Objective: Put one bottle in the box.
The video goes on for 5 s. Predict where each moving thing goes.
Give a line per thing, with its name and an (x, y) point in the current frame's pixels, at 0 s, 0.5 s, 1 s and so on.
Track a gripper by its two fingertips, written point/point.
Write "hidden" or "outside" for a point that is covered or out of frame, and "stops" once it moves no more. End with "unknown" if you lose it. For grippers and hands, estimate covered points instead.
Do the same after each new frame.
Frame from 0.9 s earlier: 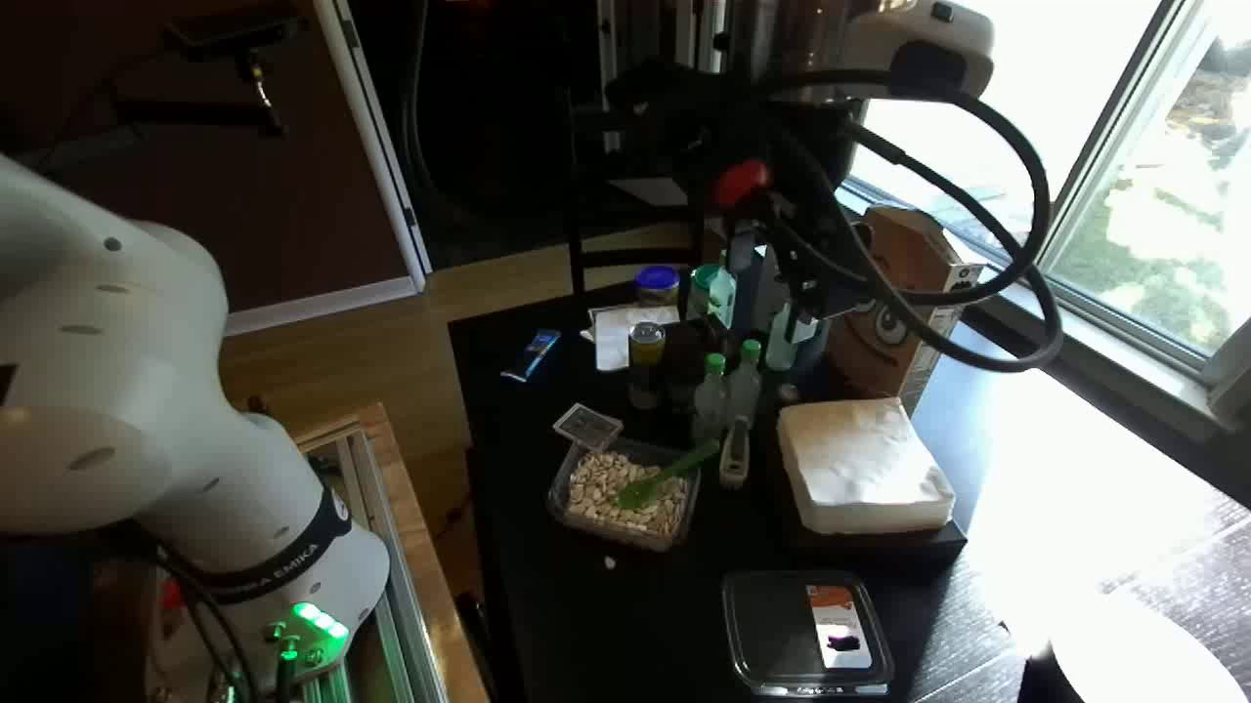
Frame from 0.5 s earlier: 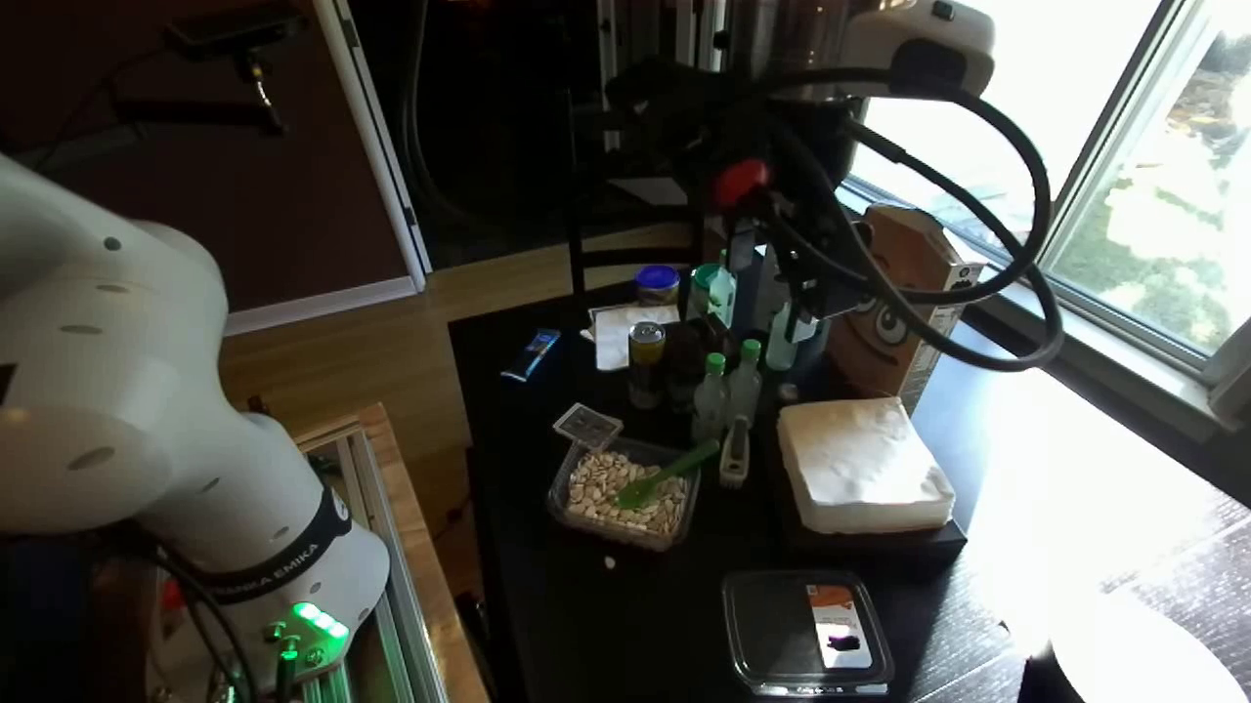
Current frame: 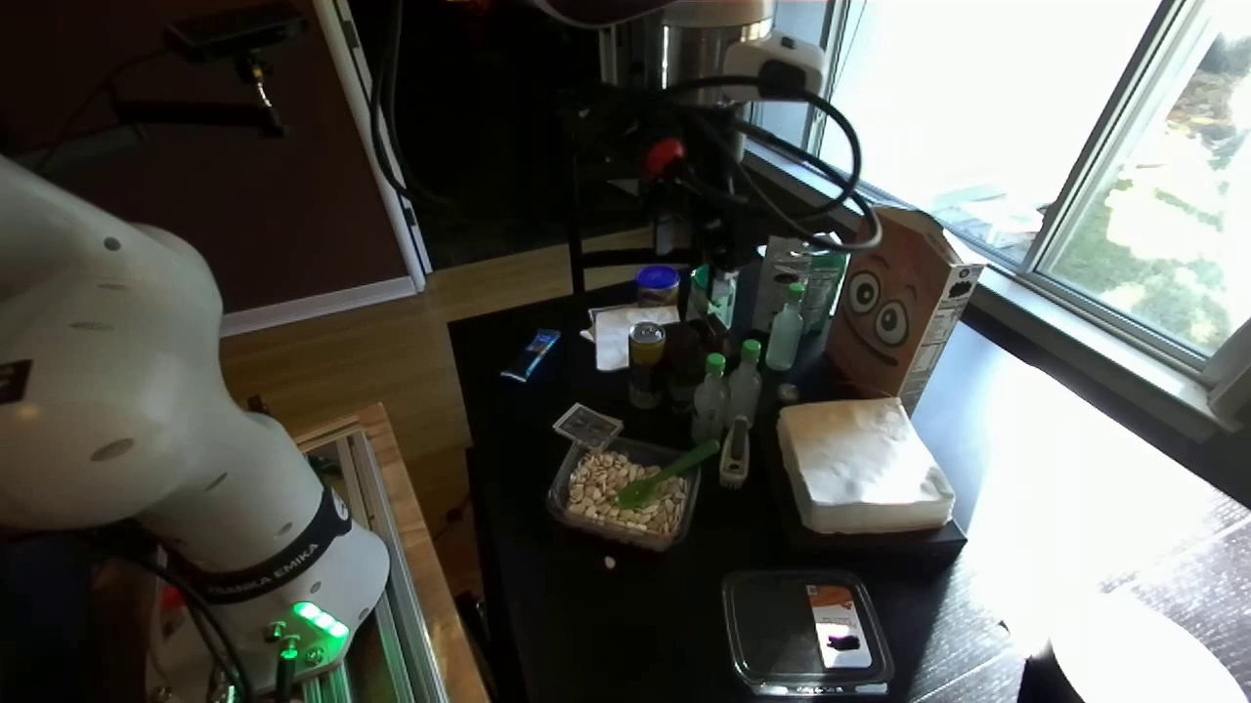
clear bottle with green cap: (710, 402) (710, 402) (710, 402) (710, 402) (710, 402) (710, 402) (710, 402) (710, 402) (712, 402) (723, 393) (717, 363)
gripper: (721, 297)/(671, 256) (668, 310)/(632, 278) (700, 361)/(674, 325) (732, 372)/(705, 335) (730, 383)/(704, 345) (712, 382)/(691, 347) (715, 382)/(697, 351) (716, 388)/(703, 363) (719, 385)/(711, 368) (732, 381)/(725, 369) (736, 323)/(726, 312)

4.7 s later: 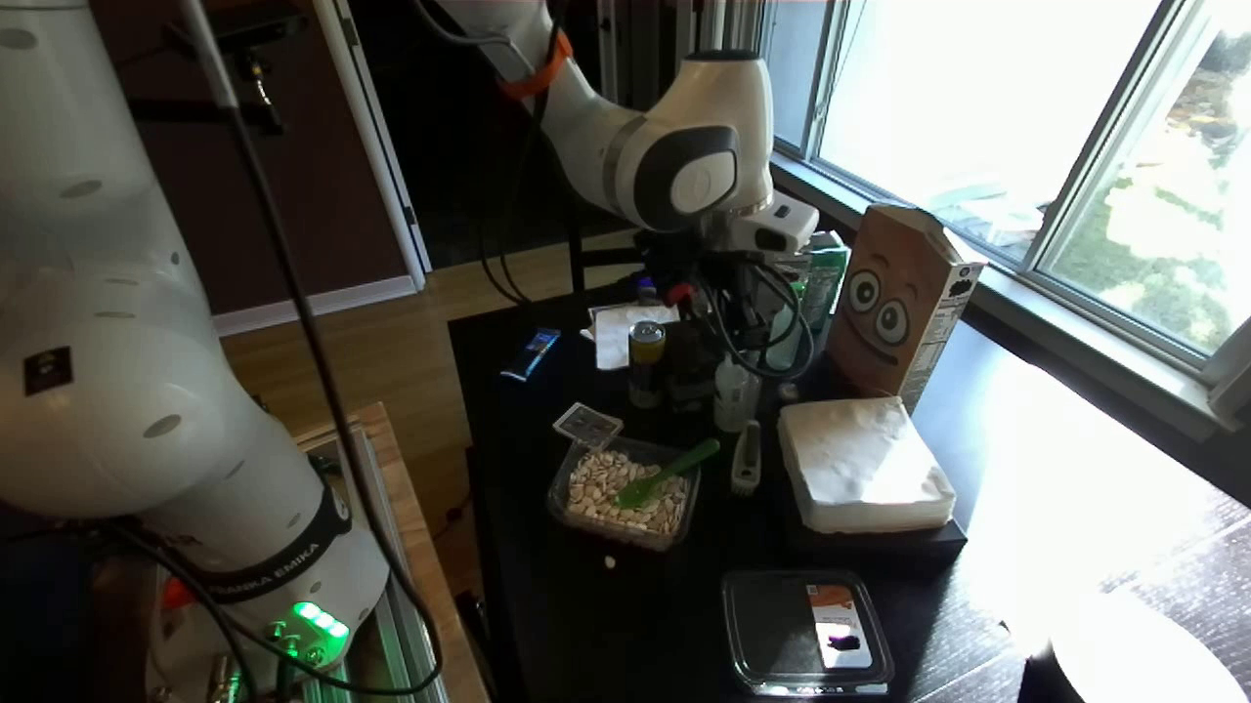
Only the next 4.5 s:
clear bottle with green cap: (731, 387) (705, 343) (686, 311) (675, 299) (675, 295) (684, 302) (688, 320) (676, 328) (673, 338) (674, 348)
gripper: (741, 361)/(733, 349) (724, 293)/(712, 283) (688, 282)/(674, 273) (679, 271)/(666, 262) (682, 263)/(668, 254) (691, 277)/(679, 268) (694, 292)/(683, 284) (679, 308)/(669, 300) (675, 322)/(666, 313) (680, 340)/(671, 330)

